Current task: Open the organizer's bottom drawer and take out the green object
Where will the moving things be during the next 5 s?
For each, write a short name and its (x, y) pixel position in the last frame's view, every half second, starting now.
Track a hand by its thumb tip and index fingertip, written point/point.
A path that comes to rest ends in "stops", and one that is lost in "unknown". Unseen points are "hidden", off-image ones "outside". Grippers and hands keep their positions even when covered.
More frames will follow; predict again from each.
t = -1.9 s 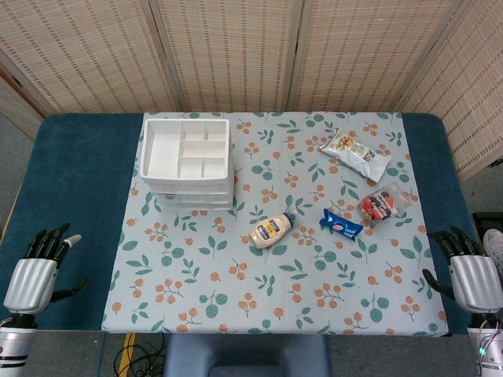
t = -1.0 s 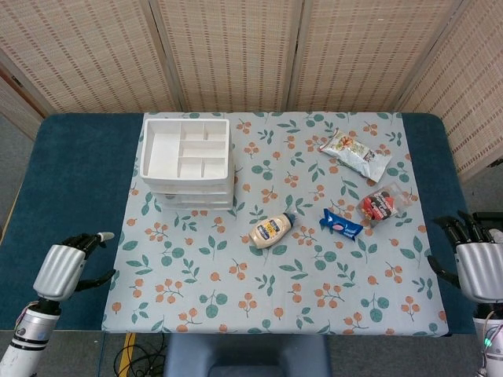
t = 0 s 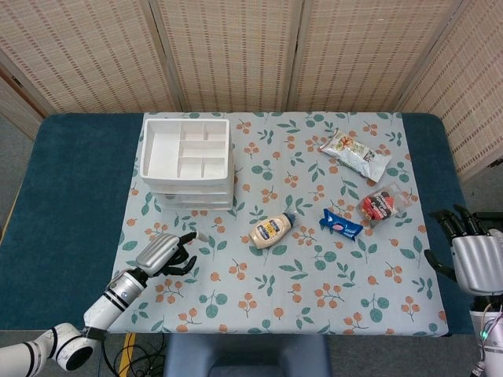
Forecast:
left robot hand: (196, 257)/(207, 240) (196, 246)/(204, 223) (199, 235)/(201, 210) (202, 226)/(198, 203) (200, 222)/(196, 200) (201, 220)/(197, 200) (202, 218)/(198, 200) (200, 217)/(199, 202) (197, 220)/(196, 206) (194, 225)/(192, 210) (185, 224)/(183, 205)
right robot hand: (425, 251)/(428, 214) (426, 251)/(429, 214) (429, 250)/(433, 214) (435, 250)/(439, 213) (438, 250)/(442, 213) (440, 252)/(444, 215) (442, 253)/(446, 216) (441, 252)/(445, 215) (440, 254)/(444, 217) stops

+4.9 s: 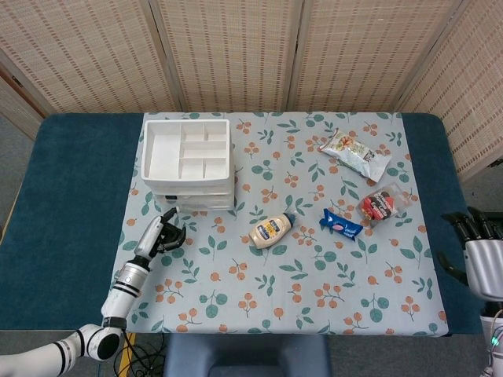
clear plastic drawer: (193, 185) (193, 185) (193, 185) (193, 185) (193, 185) (193, 185) (193, 186) (193, 189) (192, 193) (192, 199) (192, 205)
left robot hand: (185, 226)/(183, 207) (185, 215)/(185, 196) (190, 215)/(190, 197) (192, 216)/(192, 198) (193, 213)/(192, 197) (193, 212)/(193, 196) (193, 212)/(193, 198) (192, 214)/(192, 201) (190, 219)/(190, 206) (190, 225)/(190, 211) (189, 230)/(189, 217)

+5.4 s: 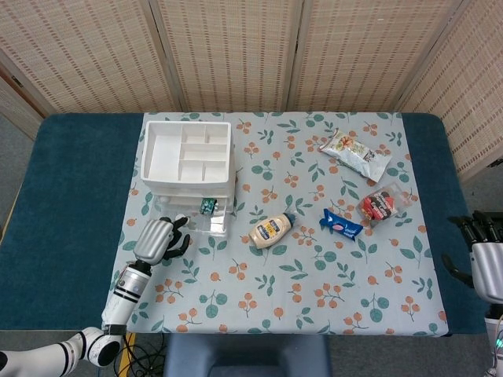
left robot hand: (188, 235)/(189, 221) (187, 239)/(187, 225) (187, 242)/(187, 229) (188, 244)/(187, 229) (186, 232)/(186, 216) (191, 223)/(196, 209) (192, 222)/(200, 208) (189, 219)/(200, 208) (192, 218)/(205, 207) (198, 219)/(212, 208) (198, 219)/(211, 208)

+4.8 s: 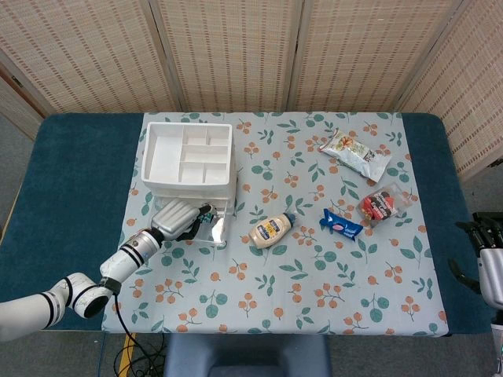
small green circuit board: (207, 214) (204, 212) (197, 216) (195, 220) stops
left robot hand: (199, 219)/(212, 208) (196, 219)/(208, 209) (189, 222)/(200, 212) (187, 225)/(197, 215) (193, 224)/(204, 206) (196, 226)/(212, 214) (195, 225)/(213, 211) (192, 222)/(211, 208) (190, 222)/(209, 207) (187, 223)/(207, 209) (187, 224)/(206, 211)

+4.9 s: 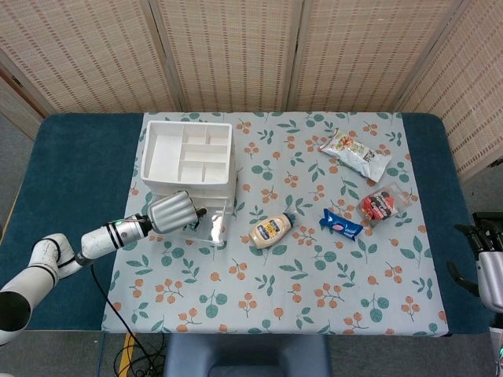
small green circuit board: (191, 221) (192, 221) (192, 221) (191, 220) (187, 215) (171, 213) (152, 230) (163, 259) (181, 272) stops
left robot hand: (187, 224)/(206, 211) (187, 226)/(208, 212) (187, 226)/(209, 213) (187, 225)/(209, 212) (182, 223)/(203, 209) (168, 228)/(185, 206) (149, 244)/(166, 224) (160, 272)/(177, 256) (171, 280)/(188, 265) (149, 269)/(161, 244) (78, 265)/(74, 227)
right robot hand: (448, 262)/(454, 226) (449, 262)/(455, 226) (449, 262)/(456, 226) (449, 262)/(455, 226) (448, 260)/(453, 224) (445, 258)/(451, 223) (442, 256)/(447, 220) (442, 257)/(448, 221) (446, 257)/(451, 221) (444, 258)/(450, 221) (431, 259)/(434, 225)

